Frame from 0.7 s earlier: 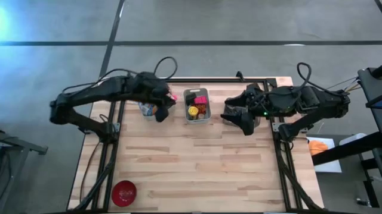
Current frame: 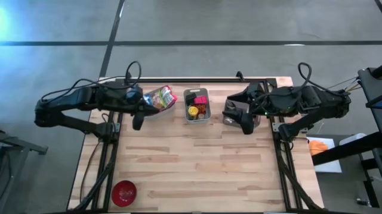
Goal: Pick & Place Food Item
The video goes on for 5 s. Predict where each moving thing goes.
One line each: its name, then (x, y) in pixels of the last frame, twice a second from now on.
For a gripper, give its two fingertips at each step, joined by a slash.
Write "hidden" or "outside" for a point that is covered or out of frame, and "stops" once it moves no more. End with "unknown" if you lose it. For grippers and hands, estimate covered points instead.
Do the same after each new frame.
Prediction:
robot's left gripper: (160, 110)/(160, 110) (143, 109)/(143, 109) (143, 116)/(143, 116) (150, 127)/(150, 127) (153, 131)/(153, 131) (151, 132)/(151, 132) (152, 134)/(152, 134) stops
robot's right gripper: (223, 113)/(227, 99) (230, 103)/(231, 102) (245, 100)/(245, 99) (243, 116)/(243, 116) (244, 126)/(244, 125) (250, 125)/(250, 125) (248, 131)/(248, 130) (250, 150)/(249, 149) (244, 141)/(244, 140) stops

